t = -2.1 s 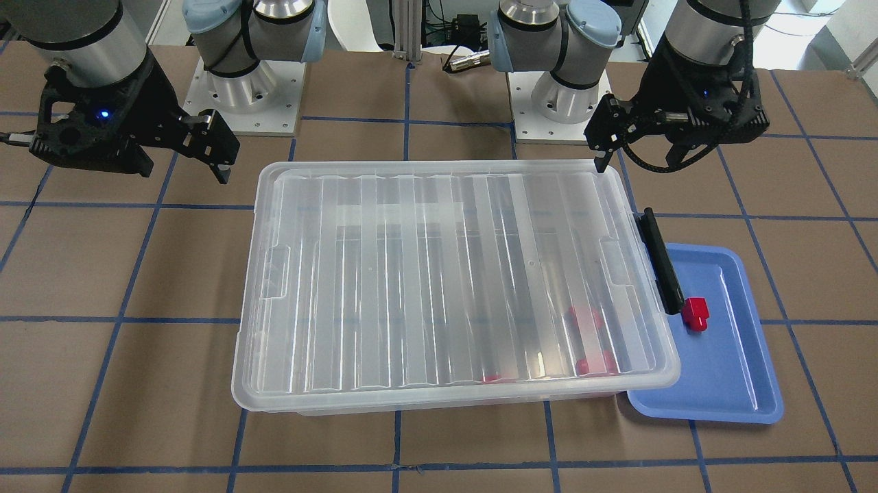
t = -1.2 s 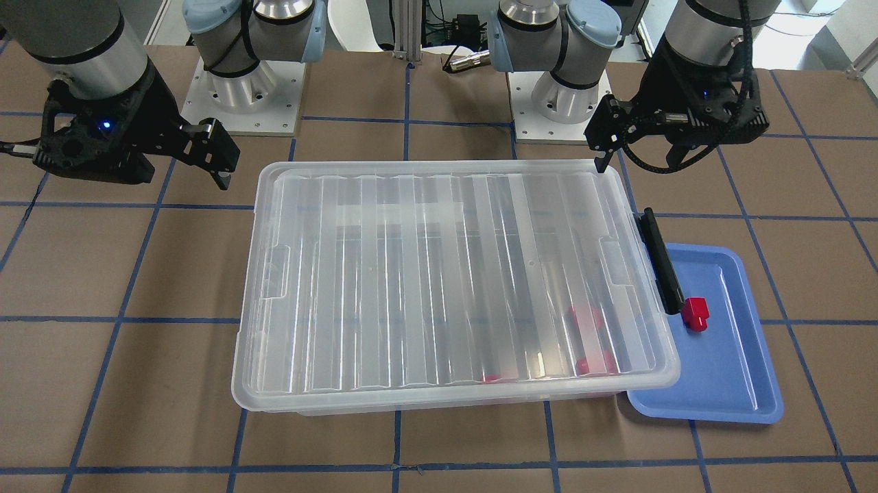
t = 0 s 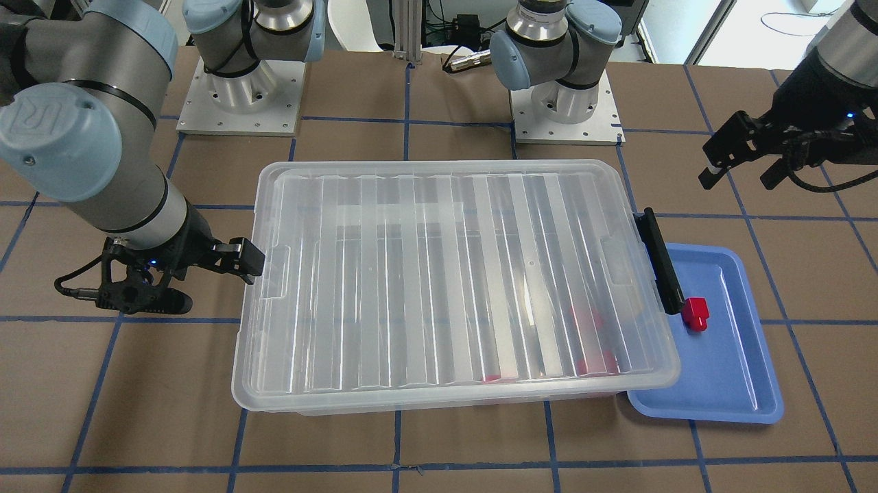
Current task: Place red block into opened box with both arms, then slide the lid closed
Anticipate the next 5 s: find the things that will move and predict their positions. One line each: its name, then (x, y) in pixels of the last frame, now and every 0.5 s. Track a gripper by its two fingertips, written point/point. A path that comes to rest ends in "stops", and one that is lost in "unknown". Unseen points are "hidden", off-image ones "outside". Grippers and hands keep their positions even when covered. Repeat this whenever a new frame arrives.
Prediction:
clear plastic lid: (446, 278) (446, 278) (446, 278) (441, 278) (431, 278) (415, 278) (390, 279) (366, 279) (345, 279) (324, 278) (316, 278)
red block: (696, 314) (696, 314) (696, 314) (696, 314) (696, 314) (696, 314) (696, 314) (700, 314) (732, 304) (763, 295) (724, 292)
robot's left gripper: (761, 186)/(704, 185) (803, 233)/(752, 224) (775, 270)/(731, 264) (731, 289)/(692, 288) (714, 305)/(673, 304) (709, 312)/(668, 309) (705, 312)/(667, 311) (705, 314)/(668, 312) (697, 317)/(681, 316) (755, 308)/(737, 308) (774, 264)/(754, 264)
robot's right gripper: (250, 277)/(187, 272) (254, 286)/(192, 281) (256, 290)/(195, 285) (253, 291)/(192, 287) (247, 292)/(185, 290) (223, 294)/(161, 292) (198, 294)/(135, 294) (171, 294)/(107, 295) (141, 292)/(76, 294) (119, 289)/(52, 292) (114, 288)/(46, 291)

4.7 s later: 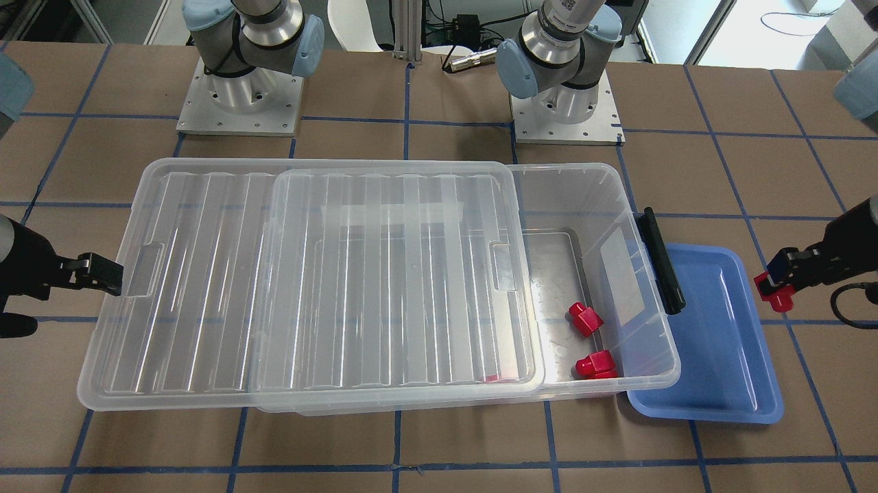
red block: (774, 292) (701, 292) (628, 293) (587, 291) (573, 288) (560, 284) (543, 284) stops
robot's left gripper: (775, 293)/(757, 293) (747, 260)/(727, 261) (629, 285)/(609, 286) (583, 286)/(565, 286) (568, 282)/(550, 282) (563, 280)/(545, 280) (557, 279)/(540, 279) (587, 284)/(545, 285) (636, 251)/(579, 252) (651, 197)/(587, 196) (664, 189)/(598, 190)
robot's right gripper: (116, 288)/(49, 292) (113, 288)/(46, 291) (113, 287)/(45, 291) (110, 286)/(42, 289) (105, 279)/(34, 282) (102, 244)/(28, 246) (96, 243)/(23, 245) (68, 252)/outside (80, 262)/(15, 263) (106, 260)/(46, 262) (117, 260)/(57, 261)

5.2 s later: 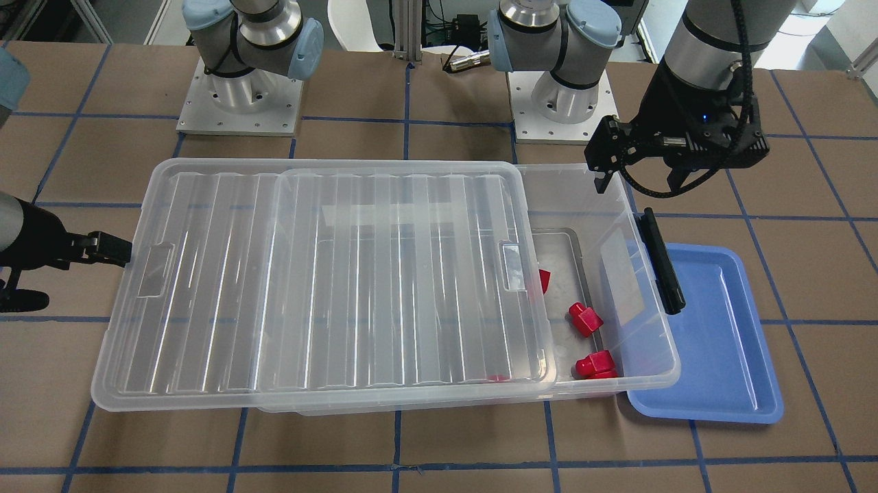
clear plastic lid: (328, 278) (366, 278) (405, 278) (426, 278) stops
robot's right gripper: (128, 261)/(68, 262) (178, 268)/(120, 264) (214, 269)/(156, 262) (229, 268)/(172, 262) (232, 269)/(175, 263) (229, 270)/(171, 263) (208, 242)/(143, 235) (238, 205)/(171, 195) (248, 203)/(182, 194) (248, 198)/(181, 188) (246, 191)/(179, 182)

